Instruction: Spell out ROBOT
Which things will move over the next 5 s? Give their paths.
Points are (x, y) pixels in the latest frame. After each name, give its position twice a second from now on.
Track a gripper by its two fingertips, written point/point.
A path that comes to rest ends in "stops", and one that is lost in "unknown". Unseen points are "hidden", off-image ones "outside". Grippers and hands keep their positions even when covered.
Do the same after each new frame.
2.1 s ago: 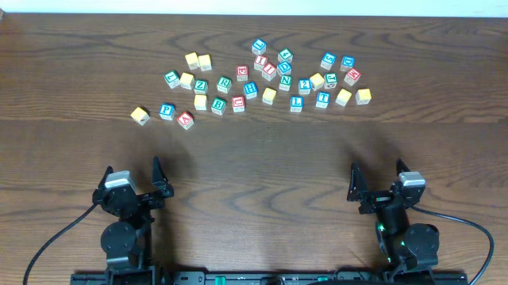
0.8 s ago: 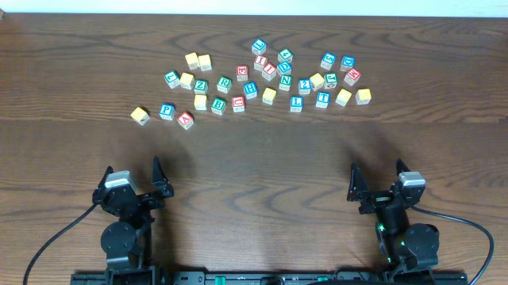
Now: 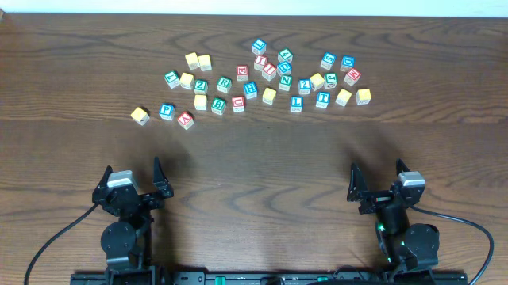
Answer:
green R block: (224, 85) (224, 85) (224, 85) (224, 85) (224, 85) (224, 85) (224, 85) (225, 86) (225, 86) hidden (237, 123)
robot's left gripper: (110, 169)/(153, 160) (116, 163)/(160, 158) (105, 133)/(153, 130) (102, 96)/(150, 92) (152, 78)/(195, 83) (183, 70)/(210, 70) (207, 69)/(227, 71) (215, 78)/(231, 81) (219, 79)/(227, 80) (204, 72)/(214, 72) (239, 123)/(247, 124)
robot's right gripper: (354, 164)/(394, 160) (338, 171)/(377, 158) (340, 149)/(383, 130) (329, 103)/(368, 87) (306, 85)/(340, 75) (303, 89)/(336, 79) (304, 91)/(335, 82) (303, 94)/(337, 85) (303, 95)/(337, 87) (305, 84)/(340, 74) (331, 80)/(370, 81)

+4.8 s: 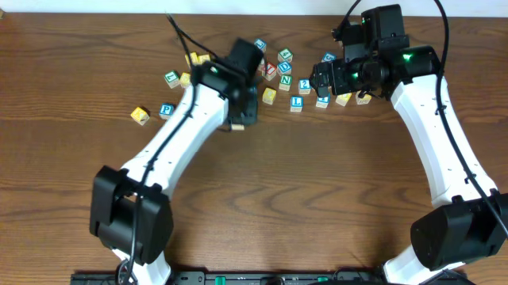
green R block: (237, 123) hidden hidden (248, 137) stops
yellow O block: (343, 97) (343, 97) (343, 97) (343, 97) (343, 97) (343, 97) (343, 98) (343, 99) (343, 99) hidden (264, 135)
robot's left gripper: (232, 112)/(241, 113) (244, 130)/(252, 132) (244, 130)/(255, 133) (220, 98)/(240, 101) (167, 85)/(188, 83) (169, 88)/(190, 86) (169, 88)/(190, 86) (169, 88)/(190, 86) (168, 85)/(189, 83) (157, 86)/(178, 83) (157, 87)/(178, 83)
robot's right gripper: (312, 81)/(349, 74) (335, 82)/(373, 85) (335, 85)/(374, 88) (335, 72)/(371, 75) (340, 84)/(360, 92) (337, 87)/(354, 94) (342, 96)/(351, 98) (344, 98)/(350, 99) (327, 81)/(334, 81) (265, 126)/(271, 126) (261, 134)/(267, 134)

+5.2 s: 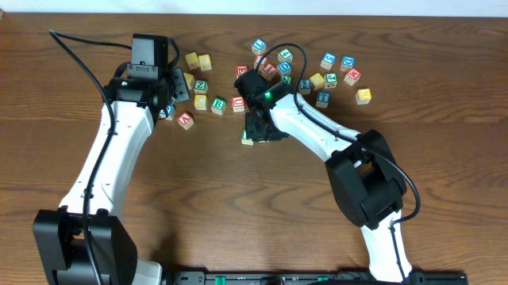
robot's left gripper: (157, 87)/(178, 83) (157, 87)/(178, 83) (187, 75)/(207, 75) (213, 93)/(231, 96) (213, 97)/(231, 101) (210, 97)/(228, 100) (210, 96)/(228, 99) (212, 100)/(225, 103) (212, 104)/(224, 106) (214, 104)/(223, 106) (227, 79)/(237, 81)
robot's right gripper: (258, 135)/(268, 134) (258, 134)/(276, 134) (300, 95)/(321, 98) (308, 100)/(329, 102) (309, 101)/(330, 103) (310, 101)/(332, 103) (311, 101)/(333, 103) (311, 101)/(334, 103) (311, 101)/(334, 103) (311, 101)/(335, 103) (346, 90)/(370, 96)

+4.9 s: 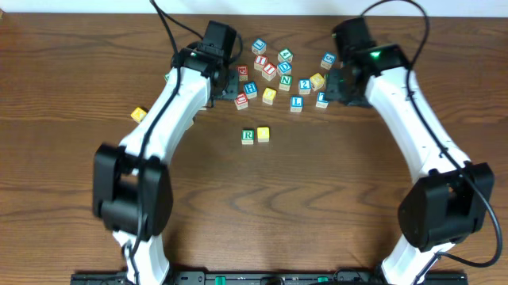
yellow O block: (269, 96) hidden (269, 96) (269, 96) (269, 96) (269, 96) (269, 96) (270, 97) (275, 95) (291, 99) (302, 117)
robot's left gripper: (214, 87)/(224, 89) (287, 113)/(296, 116) (278, 130)/(287, 132) (271, 130)/(283, 132) (261, 100)/(279, 101) (147, 69)/(166, 64) stops
robot's right gripper: (331, 93)/(355, 97) (365, 93)/(388, 100) (364, 98)/(391, 104) (364, 100)/(391, 107) (354, 93)/(382, 101) (266, 81)/(286, 84) (261, 86)/(280, 90) (264, 91)/(277, 94) (269, 96)/(277, 97) (296, 83)/(304, 84) (295, 124)/(303, 124)

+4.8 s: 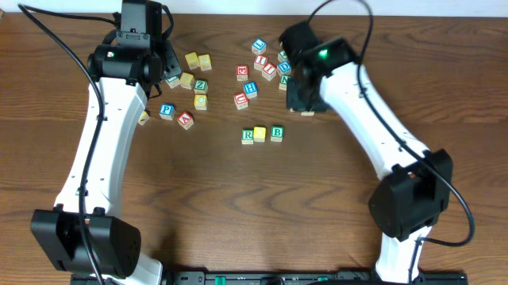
yellow O block: (307, 108) (295, 131) hidden hidden hidden (292, 134) stops
robot's left gripper: (143, 67)/(163, 61) (143, 67)/(163, 61) (143, 68)/(164, 62) (144, 69)/(164, 64) (145, 70)/(165, 64) (151, 74)/(171, 69) (156, 68)/(176, 63) (152, 72)/(173, 67) (157, 77)/(176, 73) stops
robot's right gripper: (302, 108)/(310, 108) (292, 128)/(300, 129) (289, 134)/(297, 135) (284, 132)/(298, 134) (293, 108)/(308, 111) (299, 103)/(321, 108) (281, 58)/(304, 58) (280, 71)/(303, 70) (318, 89)/(340, 92) (316, 100)/(331, 103) (320, 96)/(328, 97)

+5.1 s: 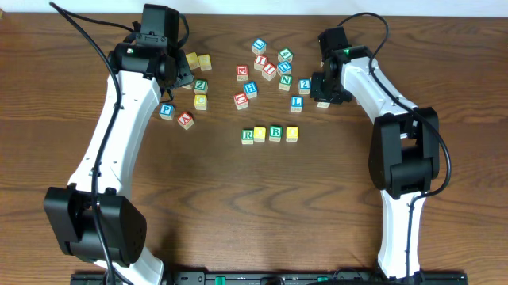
green R block: (248, 137) (248, 137) (248, 137) (248, 137) (242, 138) (239, 139) (239, 139) (239, 139) (238, 139) (237, 138) hidden
yellow O block: (260, 135) (260, 135) (260, 135) (260, 135) (254, 135) (250, 135) stops
green B block: (275, 134) (275, 134) (275, 134) (275, 134) (267, 134) (262, 135) stops
yellow O block: (292, 134) (292, 134) (291, 134) (288, 134) (279, 135) (274, 135) stops
blue T block: (323, 100) (329, 109) (312, 128) (302, 134) (295, 135) (291, 135) (291, 135) (288, 135) (286, 135) stops
robot's left gripper: (157, 77)/(176, 73) (157, 77)/(176, 73) (157, 78)/(176, 73) (157, 78)/(176, 74) (157, 79)/(176, 74) (157, 79)/(176, 75) (166, 81)/(173, 79) (202, 117)/(203, 116) (203, 116)/(204, 116) (206, 132)/(208, 132) (223, 143)/(224, 142)
robot's right gripper: (321, 97)/(328, 97) (324, 106)/(330, 106) (301, 129)/(307, 129) (300, 131)/(306, 131) (287, 133)/(294, 133) (282, 133)/(296, 134) (311, 125)/(316, 126) (305, 136)/(308, 136) (293, 136)/(295, 136) (299, 136)/(299, 136) (294, 134)/(294, 134)

